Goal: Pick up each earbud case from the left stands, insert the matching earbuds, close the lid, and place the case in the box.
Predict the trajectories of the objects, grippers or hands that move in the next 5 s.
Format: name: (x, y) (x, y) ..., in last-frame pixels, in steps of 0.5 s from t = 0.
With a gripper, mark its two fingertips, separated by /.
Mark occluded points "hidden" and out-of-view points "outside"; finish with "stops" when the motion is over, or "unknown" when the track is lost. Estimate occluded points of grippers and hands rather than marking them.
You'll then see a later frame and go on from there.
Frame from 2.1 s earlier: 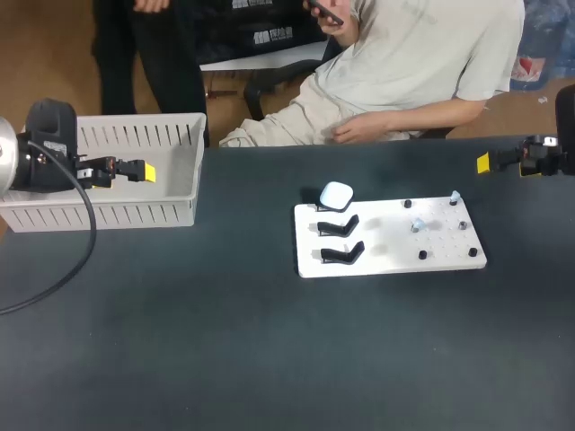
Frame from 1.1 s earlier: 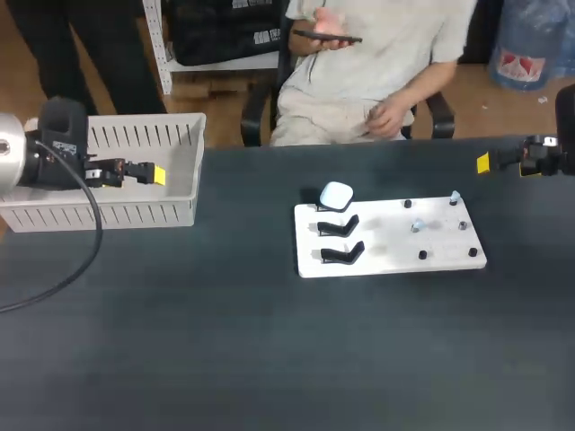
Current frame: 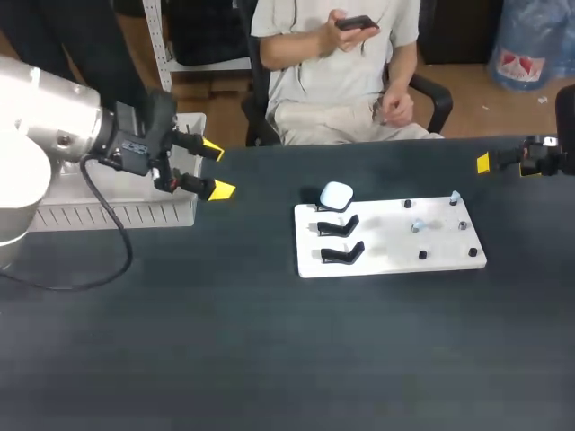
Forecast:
light blue earbud case: (336, 196) (336, 196) (336, 196) (336, 196) (336, 196) (336, 196) (336, 196) (336, 196) (335, 194) (334, 187) (331, 179)
robot's left gripper: (219, 155)/(229, 189) (261, 165)/(263, 201) (293, 178)/(293, 208) (314, 186)/(312, 210) (322, 189)/(321, 206) (329, 193)/(328, 208) (331, 191)/(331, 205) (333, 193)/(333, 206) (334, 194)/(334, 202) (326, 176)/(326, 183) (328, 168)/(327, 177)

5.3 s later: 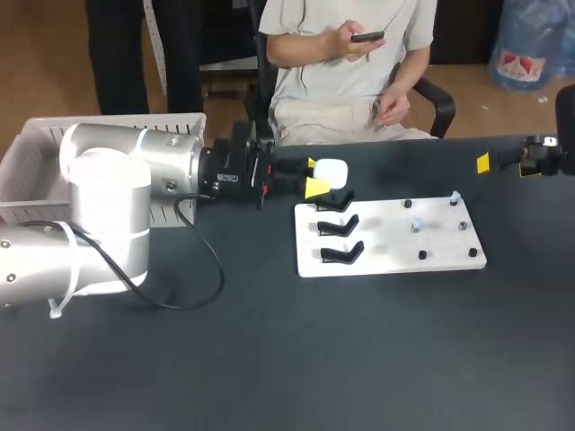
light blue earbud case: (330, 174) (332, 175) (335, 176) (339, 180) stops
robot's left gripper: (330, 174)/(329, 183) (328, 175)/(328, 184) (331, 173)/(331, 184) (338, 177)/(338, 187) (341, 183)/(341, 194) stops
robot's right gripper: (482, 168)/(522, 171) (482, 168)/(522, 171) (473, 165)/(512, 167) (439, 189)/(477, 183) (396, 204)/(434, 193) (364, 202)/(403, 193) (354, 198)/(392, 190) (351, 195)/(389, 188) (350, 182)/(389, 178) (394, 171)/(434, 164) (436, 185)/(484, 172)

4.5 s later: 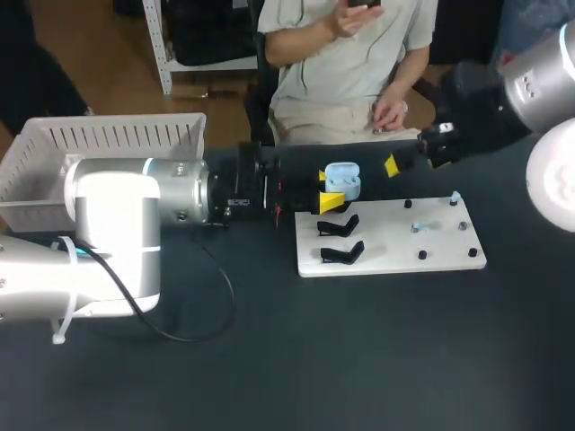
light blue earbud: (455, 197) (455, 197) (455, 197) (455, 197) (455, 197) (455, 197) (455, 197) (455, 195) (456, 193) (446, 185) (416, 183)
robot's right gripper: (394, 171)/(434, 164) (436, 185)/(484, 172) (435, 194)/(486, 182) (446, 199)/(470, 194) (445, 201)/(472, 195) (449, 203)/(470, 199) (452, 202)/(468, 199) (453, 203)/(465, 200) (455, 197)/(463, 196) (444, 189)/(454, 188) (415, 187)/(426, 187)

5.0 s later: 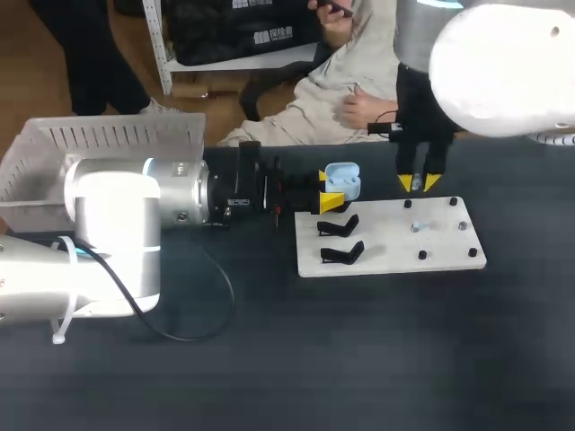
light blue earbud: (416, 183) (404, 187) (387, 185) (363, 175) (358, 172) (348, 171) (344, 171) (344, 172) (346, 174) (348, 177) (350, 179)
robot's right gripper: (415, 187)/(426, 187) (393, 193)/(405, 193) (390, 195)/(401, 197) (361, 178)/(371, 182) (357, 174)/(366, 178) (348, 173)/(357, 178) (345, 173)/(353, 177) (344, 172)/(353, 176) (347, 174)/(356, 178) (348, 180)/(357, 184) (332, 167)/(366, 183)

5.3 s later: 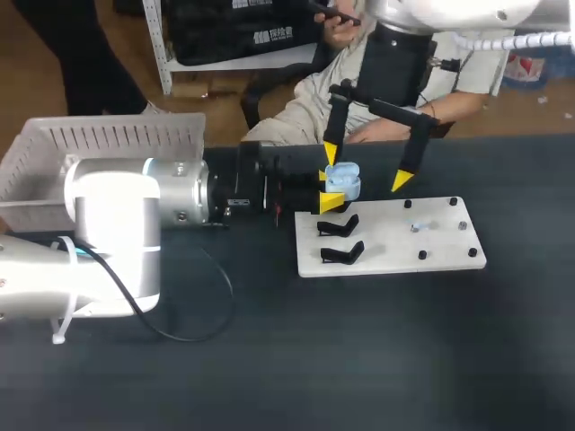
light blue earbud: (418, 224) (418, 224) (418, 224) (418, 224) (418, 224) (418, 224) (418, 224) (420, 224) (420, 224) (422, 222) (432, 208)
robot's right gripper: (338, 167)/(394, 189) (390, 181)/(436, 185) (421, 204)/(449, 203) (426, 214)/(449, 213) (420, 222)/(443, 220) (415, 227)/(437, 226) (415, 228)/(435, 228) (416, 228)/(431, 227) (417, 228)/(427, 228) (419, 226)/(428, 226) (428, 211)/(437, 211)

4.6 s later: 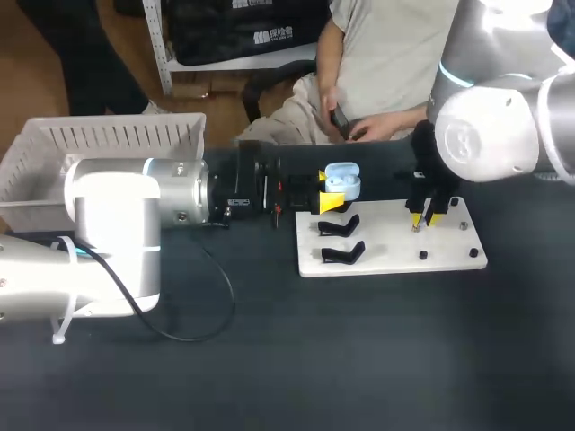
light blue earbud: (422, 221) (434, 205) (433, 187) (432, 180) (406, 176) (380, 174) (357, 173) (338, 173) stops
robot's right gripper: (419, 224)/(428, 224) (431, 209)/(440, 208) (427, 185)/(437, 183) (429, 183)/(439, 181) (402, 180)/(412, 177) (369, 178)/(378, 174) (341, 177)/(350, 172) (332, 173)/(340, 168) (333, 171)/(341, 167) (334, 174)/(342, 169) (335, 175)/(343, 171)

